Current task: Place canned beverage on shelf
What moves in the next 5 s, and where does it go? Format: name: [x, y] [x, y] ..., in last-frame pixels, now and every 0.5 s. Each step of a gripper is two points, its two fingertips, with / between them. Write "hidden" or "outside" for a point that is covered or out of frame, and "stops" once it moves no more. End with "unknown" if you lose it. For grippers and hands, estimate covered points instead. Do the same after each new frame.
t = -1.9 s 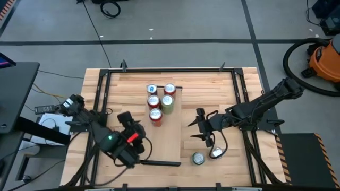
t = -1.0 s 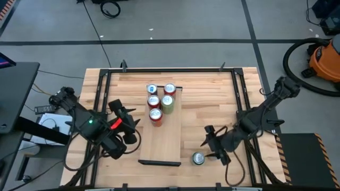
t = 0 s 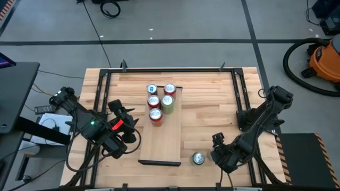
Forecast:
silver can: [215, 154] hidden hidden hidden [204, 132] [203, 132] hidden hidden [198, 133] [192, 128] hidden
robot's left gripper: [135, 109]/[139, 118] [135, 109]/[139, 119] [134, 111]/[138, 121] [134, 112]/[138, 122] [135, 113]/[139, 123] [135, 114]/[139, 124] [135, 114]/[139, 124] [135, 115]/[139, 125] [135, 115]/[139, 125] [135, 116]/[139, 126] [136, 126]/[139, 136]
robot's right gripper: [220, 161]/[214, 147] [213, 150]/[213, 138] [204, 135]/[208, 123] [208, 133]/[205, 120] [214, 133]/[205, 122] [212, 125]/[199, 123] [212, 130]/[199, 130] [211, 134]/[199, 130] [207, 139]/[198, 131] [197, 130]/[193, 117] [184, 130]/[181, 117]

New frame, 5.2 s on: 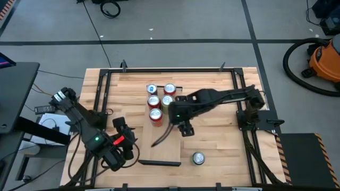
robot's left gripper: [135, 128]/[138, 138] [133, 132]/[135, 142] [133, 132]/[136, 142] [133, 132]/[136, 142] [133, 132]/[136, 142] [134, 131]/[136, 141] [134, 131]/[137, 141] [135, 131]/[137, 141] [141, 134]/[144, 144] [149, 146]/[151, 156] [160, 148]/[161, 159]
robot's right gripper: [179, 128]/[176, 115] [175, 127]/[173, 114] [174, 127]/[171, 113] [173, 127]/[171, 112] [173, 124]/[171, 110] [174, 121]/[173, 106] [179, 122]/[178, 106] [185, 129]/[185, 113] [193, 130]/[194, 116] [202, 145]/[200, 130] [205, 150]/[201, 136]

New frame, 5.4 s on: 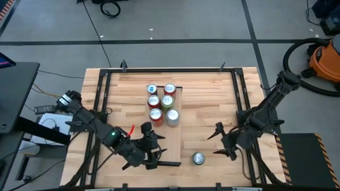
dark green can: [198, 159] [198, 159] [198, 159] [198, 154] [199, 149] [197, 143] [196, 136] [193, 129] stops
robot's left gripper: [165, 138]/[167, 149] [166, 137]/[168, 148] [164, 142]/[166, 152] [164, 141]/[165, 152] [172, 142]/[172, 153] [172, 142]/[172, 153] stops
robot's right gripper: [213, 153]/[207, 139] [212, 161]/[205, 147] [206, 165]/[198, 151] [200, 163]/[192, 150] [201, 155]/[195, 143] [196, 136]/[196, 125] [197, 142]/[194, 129] [193, 131]/[196, 119] [200, 136]/[199, 122] [200, 133]/[199, 119] [203, 146]/[199, 133]

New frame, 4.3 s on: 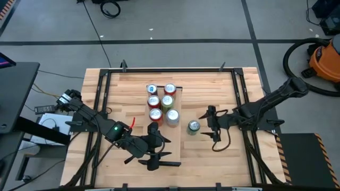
dark green can: [193, 128] [192, 129] [192, 129] [192, 129] [192, 129] [193, 134] [193, 134] [193, 136] [193, 139] [193, 139] [192, 142]
robot's right gripper: [200, 133]/[199, 119] [201, 139]/[199, 126] [203, 143]/[200, 129] [199, 137]/[196, 122] [196, 133]/[193, 118] [201, 143]/[197, 129] [200, 137]/[197, 123] [201, 141]/[197, 128] [205, 148]/[200, 135] [200, 143]/[196, 131] [204, 155]/[198, 143]

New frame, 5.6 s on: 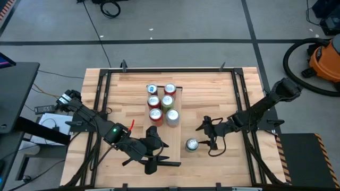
dark green can: [191, 145] [191, 145] [191, 146] [189, 149] [189, 149] [189, 148] [190, 146] [192, 138] stops
robot's left gripper: [169, 147]/[169, 158] [169, 147]/[169, 158] [169, 147]/[169, 158] [169, 147]/[169, 158] [168, 146]/[169, 157] [165, 145]/[166, 155] [164, 145]/[165, 156] [166, 141]/[168, 152] [168, 140]/[170, 152] [168, 143]/[170, 155] [168, 143]/[170, 155]
robot's right gripper: [198, 142]/[196, 130] [200, 148]/[197, 135] [198, 151]/[196, 139] [200, 160]/[196, 147] [198, 154]/[196, 141] [193, 156]/[192, 142] [191, 154]/[190, 142] [196, 144]/[195, 132] [193, 142]/[193, 132] [192, 141]/[192, 131] [190, 140]/[190, 130]

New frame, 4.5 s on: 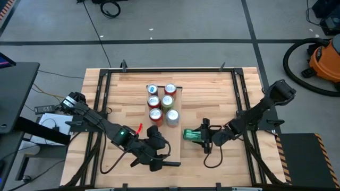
dark green can: [193, 135] [192, 137] [193, 138] [195, 139] [195, 140] [195, 138] [197, 136] [199, 135] [200, 137] stops
robot's left gripper: [168, 143]/[170, 155] [168, 143]/[170, 155] [168, 143]/[169, 155] [167, 144]/[169, 156] [167, 144]/[168, 156] [167, 144]/[168, 156] [168, 143]/[169, 156] [170, 143]/[171, 156] [170, 142]/[172, 155] [170, 142]/[172, 155] [173, 139]/[176, 151]
robot's right gripper: [192, 141]/[192, 131] [190, 140]/[190, 130] [189, 145]/[188, 132] [192, 148]/[192, 135] [195, 146]/[193, 135] [193, 146]/[192, 135] [194, 141]/[194, 129] [195, 142]/[194, 129] [196, 144]/[195, 130] [196, 144]/[195, 131] [198, 146]/[195, 132]

